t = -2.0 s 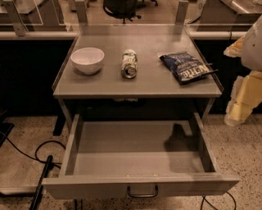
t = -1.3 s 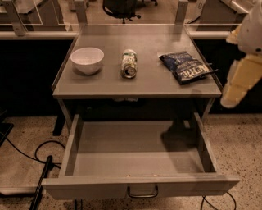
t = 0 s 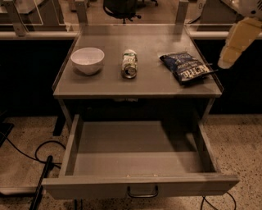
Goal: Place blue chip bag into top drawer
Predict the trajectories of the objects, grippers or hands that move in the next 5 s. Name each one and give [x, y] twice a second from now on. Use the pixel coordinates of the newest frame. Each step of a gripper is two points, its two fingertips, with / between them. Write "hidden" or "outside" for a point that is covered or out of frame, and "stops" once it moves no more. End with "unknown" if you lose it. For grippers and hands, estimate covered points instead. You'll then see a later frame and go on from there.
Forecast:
blue chip bag: [186, 67] [186, 67] [186, 67] [186, 67] [186, 67] [186, 67] [186, 67] [186, 67] [185, 64] [184, 60] [183, 56]
yellow-fingered robot gripper: [224, 66]/[230, 8] [216, 66]/[221, 12] [209, 66]/[211, 16] [204, 73]/[203, 29] [199, 80]/[195, 42] [197, 80]/[193, 43] [191, 81]/[187, 48] [191, 82]/[188, 51] [191, 79]/[189, 55] [191, 72]/[190, 59] [191, 65]/[191, 62]

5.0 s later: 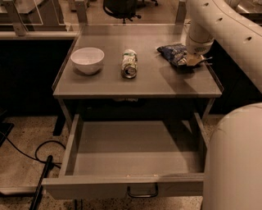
blue chip bag: [183, 56] [183, 55] [183, 54] [189, 53] [194, 52] [195, 50] [199, 51] [204, 57] [205, 57] [205, 67] [202, 74]
yellow-fingered robot gripper: [191, 65]/[191, 62] [191, 65]/[191, 62] [191, 62]/[191, 59] [196, 54]/[196, 51] [201, 45]/[201, 43] [202, 39]/[202, 37] [205, 34]/[204, 32] [209, 33]/[207, 30] [211, 35]/[209, 32] [211, 38]/[208, 35] [209, 46]/[205, 43]

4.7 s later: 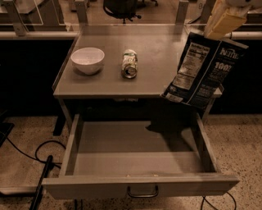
blue chip bag: [205, 71] [201, 76] [195, 84] [187, 95] [171, 103] [164, 111] [159, 118] [156, 123] [152, 126] [147, 125] [143, 127]
yellow-fingered robot gripper: [210, 39]/[207, 36] [208, 50]/[205, 47] [202, 61]/[199, 58] [193, 72]/[190, 69] [176, 86]/[172, 82] [169, 92]/[166, 89] [163, 99]/[160, 96] [159, 106]/[156, 102] [156, 110]/[153, 107] [149, 112]/[147, 108] [146, 114]/[144, 110]

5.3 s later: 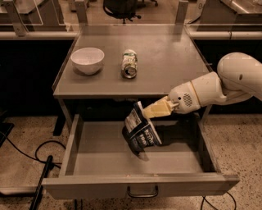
blue chip bag: [141, 129] [141, 132] [143, 134] [145, 137] [148, 138] [158, 139] [165, 139] [168, 136] [179, 127] [183, 122] [188, 117]
yellow-fingered robot gripper: [145, 115]/[144, 112] [146, 117]/[144, 113] [149, 121]/[148, 117] [154, 124]/[153, 120] [160, 127]/[159, 123] [171, 126]/[170, 122] [179, 127]/[178, 123] [180, 123]/[179, 119] [185, 114]/[183, 110] [186, 108]/[184, 104] [187, 103]/[185, 98]

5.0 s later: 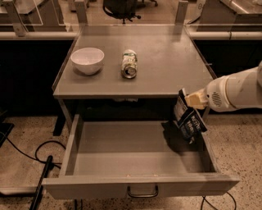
blue chip bag: [188, 117] [177, 125] [175, 128] [172, 136] [159, 146] [153, 146] [151, 132] [151, 127] [158, 125] [144, 140] [142, 147]
yellow-fingered robot gripper: [187, 103]/[185, 98] [182, 106]/[180, 102] [178, 110]/[176, 106] [168, 120]/[167, 116] [154, 133]/[153, 129] [146, 135]/[145, 131] [150, 117]/[148, 113] [153, 111]/[151, 107] [153, 112]/[151, 108] [139, 128]/[137, 124] [133, 137]/[132, 133]

